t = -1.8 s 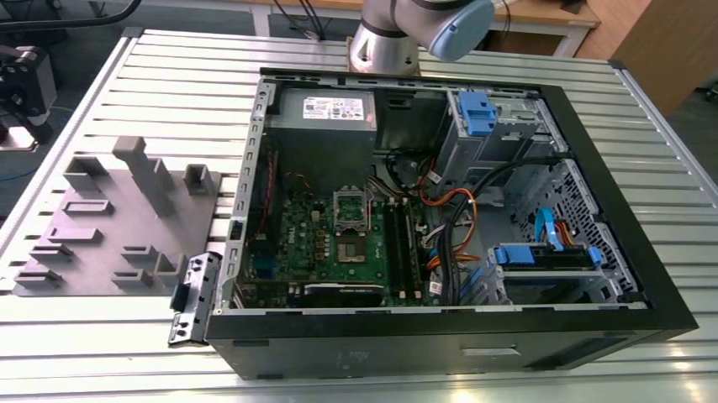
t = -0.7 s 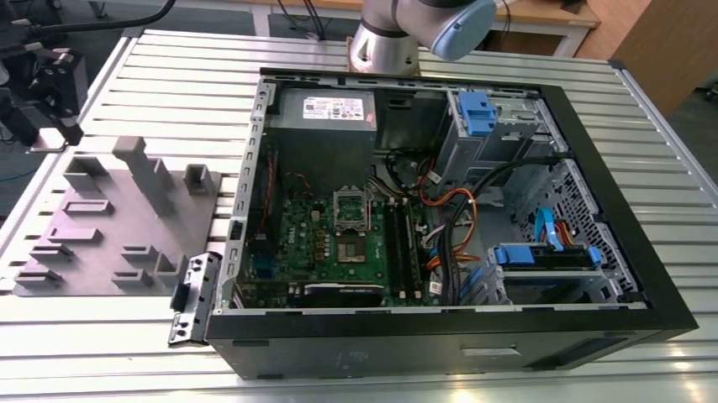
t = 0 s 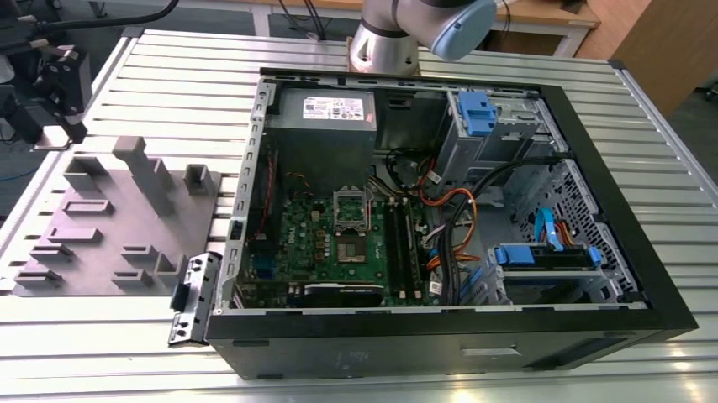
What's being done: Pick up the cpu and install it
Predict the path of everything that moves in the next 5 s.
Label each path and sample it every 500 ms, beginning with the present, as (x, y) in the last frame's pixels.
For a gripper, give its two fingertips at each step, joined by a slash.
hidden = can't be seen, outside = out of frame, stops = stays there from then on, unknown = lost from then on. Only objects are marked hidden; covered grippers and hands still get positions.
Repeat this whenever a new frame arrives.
square silver CPU: (52, 138) (49, 133) (47, 130) (48, 130) (51, 130) (56, 130) (60, 131) (67, 131) (75, 131) (85, 131) (95, 132)
gripper: (81, 150)/(43, 151) (78, 143)/(39, 144) (77, 142)/(38, 143) (78, 142)/(39, 143) (80, 142)/(41, 143) (84, 142)/(46, 143) (88, 142)/(49, 143) (93, 142)/(54, 143) (101, 142)/(62, 143) (111, 142)/(73, 143) (123, 142)/(85, 143)

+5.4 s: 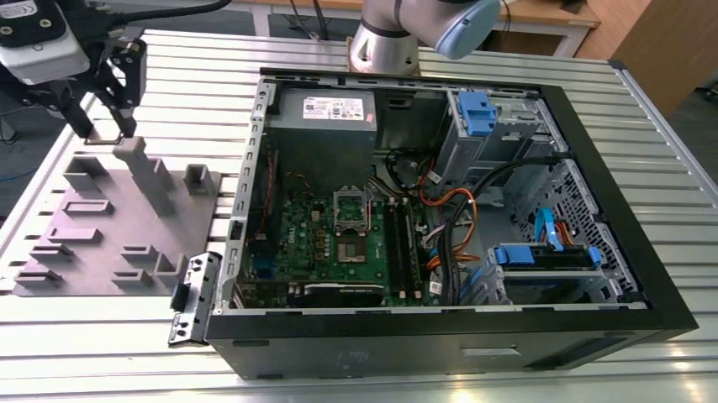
square silver CPU: (103, 132) (113, 133) (124, 133) (136, 133) (150, 134) (164, 134) (181, 135) (199, 136) (217, 137) (233, 137) (250, 137)
gripper: (131, 142)/(93, 143) (139, 142)/(101, 144) (147, 142)/(109, 144) (159, 143)/(122, 144) (174, 143)/(136, 144) (189, 143)/(152, 144) (204, 143)/(167, 144) (220, 143)/(184, 144) (236, 144)/(200, 145) (253, 144)/(218, 145) (269, 144)/(234, 145)

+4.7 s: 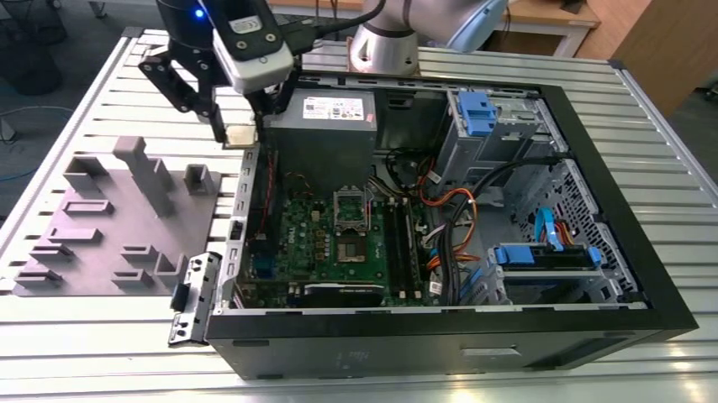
square silver CPU: (240, 137) (257, 137) (275, 138) (289, 138) (306, 139) (325, 140) (334, 141) (342, 143) (350, 144) (358, 145) (360, 153)
gripper: (260, 144)/(224, 145) (276, 144)/(241, 145) (293, 144)/(257, 145) (310, 145)/(275, 146) (328, 145)/(293, 146) (345, 145)/(311, 146) (361, 145)/(328, 146) (376, 145)/(342, 146) (379, 145)/(346, 146) (379, 148)/(346, 149) (379, 156)/(346, 157)

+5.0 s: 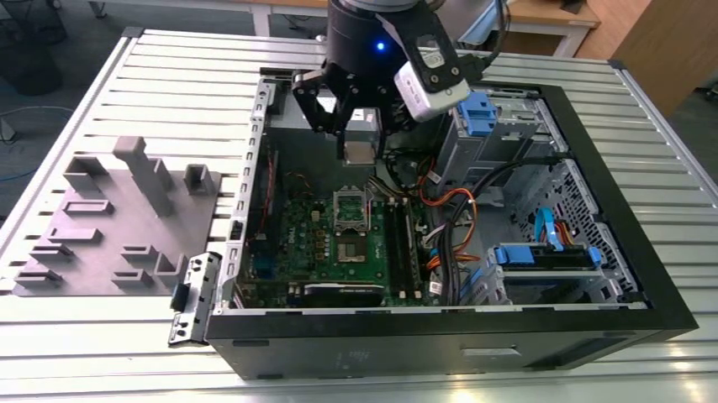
square silver CPU: (360, 153) (359, 163) (359, 172) (358, 181) (357, 189) (357, 195) (356, 200) (355, 204) stops
gripper: (379, 156)/(346, 157) (378, 167)/(345, 168) (378, 177)/(345, 178) (378, 185)/(345, 187) (377, 193)/(345, 194) (376, 199)/(345, 201) (376, 204)/(345, 206) (375, 209)/(345, 211) stops

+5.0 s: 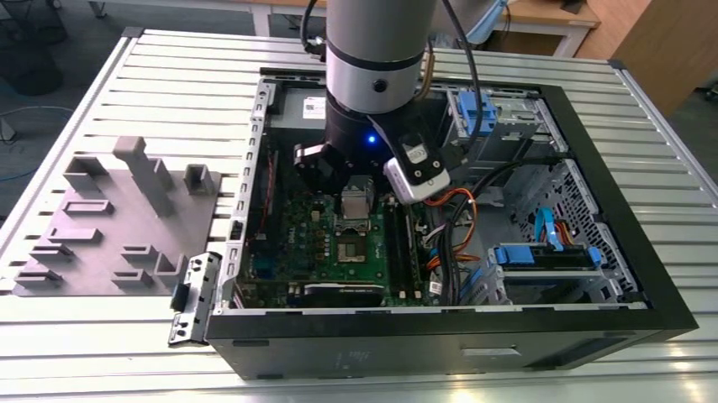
square silver CPU: (355, 207) (355, 208) (355, 208) (355, 208) (355, 208) (354, 210) (353, 213) (353, 217) (352, 220) (351, 224) (351, 229)
gripper: (374, 212)/(344, 213) (374, 212)/(344, 213) (374, 213)/(344, 215) (374, 213)/(344, 215) (374, 213)/(344, 215) (374, 214)/(344, 215) (374, 218)/(344, 219) (372, 222)/(343, 223) (371, 226)/(343, 227) (371, 227)/(342, 227) (371, 233)/(343, 234)

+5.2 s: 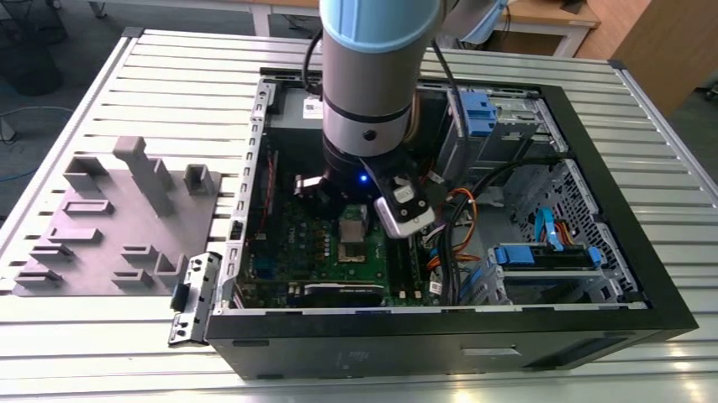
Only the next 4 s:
square silver CPU: (351, 232) (351, 235) (351, 238) (350, 241) (351, 243) stops
gripper: (371, 235)/(343, 236) (371, 238)/(342, 239) (370, 242)/(342, 243) (370, 245)/(342, 245) (372, 247)/(344, 247) (371, 250)/(344, 250) stops

